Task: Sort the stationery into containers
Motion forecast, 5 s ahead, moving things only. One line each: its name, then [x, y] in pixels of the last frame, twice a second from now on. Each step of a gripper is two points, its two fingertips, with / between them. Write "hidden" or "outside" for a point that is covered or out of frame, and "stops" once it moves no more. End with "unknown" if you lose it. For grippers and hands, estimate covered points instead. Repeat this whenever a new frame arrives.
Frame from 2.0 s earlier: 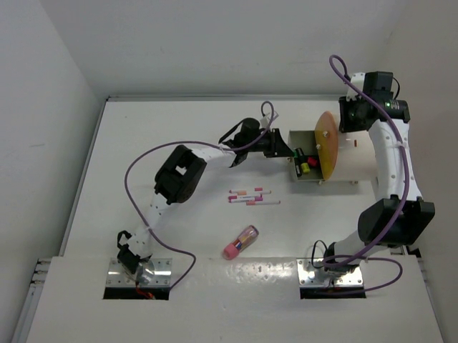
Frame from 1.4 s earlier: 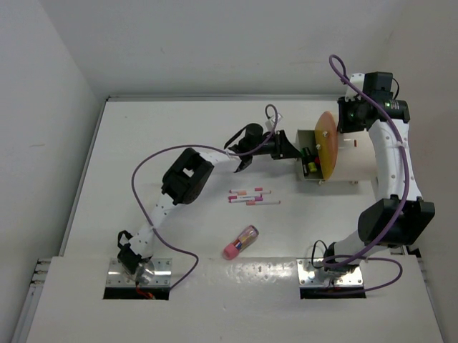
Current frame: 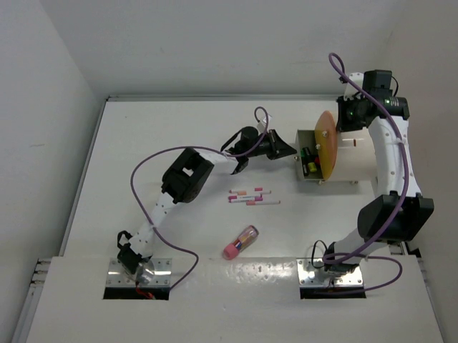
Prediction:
grey-green drawer of highlighters: [311, 156] [311, 156] [314, 156] [320, 160] [322, 163] stops
orange drawer: [328, 138] [328, 138] [328, 138] [329, 143] stops
robot's left gripper: [295, 151]/[296, 151] [296, 153]/[298, 152] [303, 154]/[304, 154] [314, 161]/[316, 160] [305, 161]/[309, 159] [301, 155]/[306, 154] [300, 161]/[305, 160] [304, 161]/[308, 159] [309, 164]/[311, 162] [314, 163]/[316, 162] [317, 162]/[319, 161]
robot's right gripper: [337, 129]/[339, 128] [336, 128]/[338, 128] [335, 128]/[336, 128] [327, 145]/[328, 145] [327, 129]/[335, 128] [353, 114]/[377, 111] [375, 130]/[406, 128] [379, 131]/[406, 133] [380, 132]/[389, 133] [379, 134]/[383, 135] [370, 134]/[373, 135]

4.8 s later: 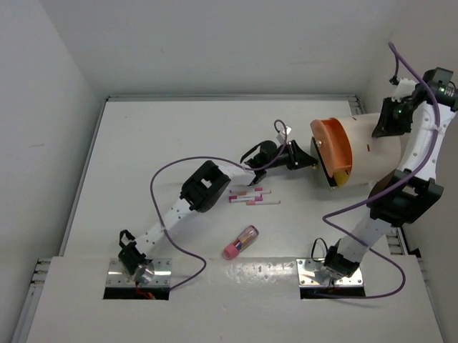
robot's left gripper: [316, 163]/[318, 161] [319, 162]/[321, 161] [320, 162]/[324, 161] [315, 167]/[321, 166] [289, 132]/[297, 132] [243, 139]/[254, 142] [185, 129]/[198, 128] [159, 139]/[172, 135] [160, 142]/[173, 138] stops
robot's right gripper: [373, 135]/[376, 135] [369, 134]/[372, 135] [362, 131]/[364, 132] [357, 129]/[360, 129] [351, 119]/[361, 119] [320, 125]/[331, 118] [273, 159]/[275, 155] [266, 203]/[267, 199] [263, 204]/[265, 200] [267, 207]/[267, 205] [268, 202]/[269, 196]

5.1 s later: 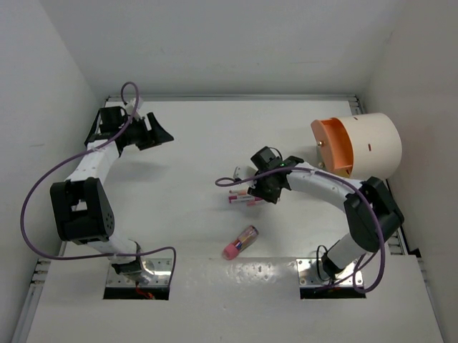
white marker with salmon cap: [263, 202] [263, 202] [265, 202] [281, 135] [335, 128] [335, 146] hidden hidden hidden hidden hidden
white marker with pink cap: [246, 190] [246, 190] [246, 172] [252, 147] [256, 132] [257, 128] [257, 128] [257, 128] [257, 128] [256, 130] [253, 135]
white marker with orange cap: [254, 192] [254, 192] hidden [254, 179] stops
white marker with magenta cap: [246, 200] [246, 200] [246, 184] stops
white marker with dark pink cap: [245, 197] [245, 197] [245, 181] stops
robot's left gripper: [162, 142]/[173, 138] [162, 144]/[174, 139] [162, 143]/[174, 138] [169, 139]/[181, 137] [209, 98]/[222, 105] [229, 107]/[241, 111] [184, 101]/[196, 103] [180, 120]/[191, 121] [179, 128]/[189, 128] [178, 131]/[187, 129] [174, 131]/[184, 129]
robot's right gripper: [267, 200]/[269, 193] [268, 204]/[270, 196] [271, 203]/[271, 202] [284, 144]/[285, 143] [341, 133]/[342, 132] [326, 130]/[349, 125] [255, 106]/[268, 98] [247, 131]/[263, 120] [251, 128]/[267, 119] [245, 132]/[260, 123] [249, 133]/[259, 126]

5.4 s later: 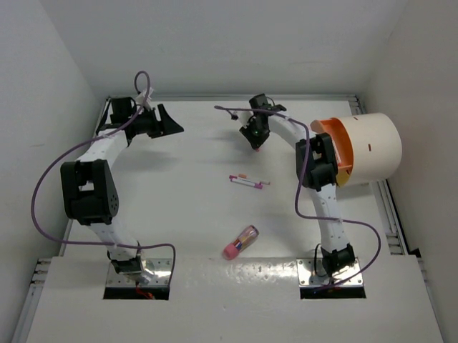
white marker with pink cap: [250, 139] [261, 154] [281, 135] [322, 128] [341, 143] hidden hidden hidden hidden hidden hidden
white marker with orange cap: [254, 179] [254, 179] [254, 179] [254, 179] [254, 179] [254, 179] [254, 179] [254, 179] [254, 178] [285, 142] [329, 108]
robot's left gripper: [174, 131]/[183, 129] [167, 122]/[177, 122] [167, 125]/[177, 125] [174, 125]/[184, 125] [175, 126]/[185, 126] [175, 126]/[185, 126] [167, 124]/[177, 123] [166, 124]/[177, 123] [166, 126]/[178, 125] [165, 127]/[180, 126] [172, 126]/[190, 129]
robot's right gripper: [254, 148]/[257, 144] [271, 171]/[272, 170] [276, 138]/[277, 137] [341, 134]/[342, 133] [342, 145]/[351, 141] [300, 138]/[305, 133] [274, 184]/[277, 179] [266, 182]/[269, 177] [263, 180]/[265, 177] [264, 154]/[265, 154] [335, 114]/[336, 113]

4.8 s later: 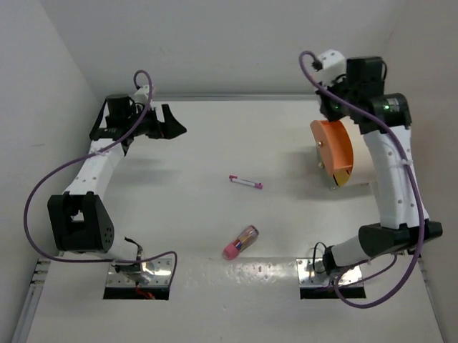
white marker with salmon cap: hidden hidden hidden [343, 149] [337, 151] stops
white marker with pink cap: hidden hidden [350, 149] [346, 150] [341, 151] [339, 152] stops
white marker with orange cap: [322, 101] [333, 121] [334, 142] [336, 152] stops
white marker with magenta cap: [246, 184] [246, 184] [246, 184] [246, 184] [246, 184] [246, 184] [242, 186] [235, 185] stops
white marker with dark pink cap: [245, 180] [245, 180] [245, 180] [245, 180] [245, 180] [245, 180] [241, 183] [235, 182] stops
robot's left gripper: [169, 128]/[186, 129] [174, 125]/[193, 128] [201, 131]/[214, 143] [244, 160]/[244, 167] [249, 171]/[245, 186] [245, 177]/[242, 185] [240, 182]/[239, 188] [232, 182]/[231, 188] [227, 181]/[227, 181] [229, 182]/[229, 186] [228, 183]/[228, 191]
robot's right gripper: [323, 109]/[324, 108] [338, 140]/[339, 140] [330, 145]/[351, 138] [326, 133]/[346, 126] [324, 136]/[345, 129] [323, 136]/[343, 130] [313, 140]/[331, 133] [302, 140]/[318, 133] [291, 142]/[304, 136] stops

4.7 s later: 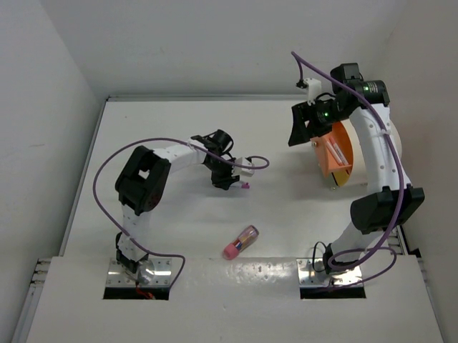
white marker with magenta cap: [233, 185] [233, 185] [239, 184] [238, 140] [240, 124] [242, 122] [245, 120] [303, 103] [335, 118] [337, 143] [336, 151]
robot's left gripper: [229, 183]/[228, 190] [229, 185]/[229, 188] [233, 185]/[233, 187] [234, 147]/[235, 149] [237, 125]/[237, 126] [238, 123]/[238, 124] [243, 125]/[242, 128] [220, 115]/[228, 118] [213, 129]/[230, 137] [214, 125]/[227, 138] [234, 152]/[233, 164]
robot's right gripper: [290, 143]/[303, 138] [291, 144]/[304, 138] [290, 145]/[299, 139] [278, 147]/[285, 137] [251, 110]/[253, 114] [240, 107]/[241, 108] [238, 109]/[238, 109] [309, 76]/[311, 75] [330, 119]/[333, 117] [324, 126]/[341, 117] [319, 115]/[338, 107]

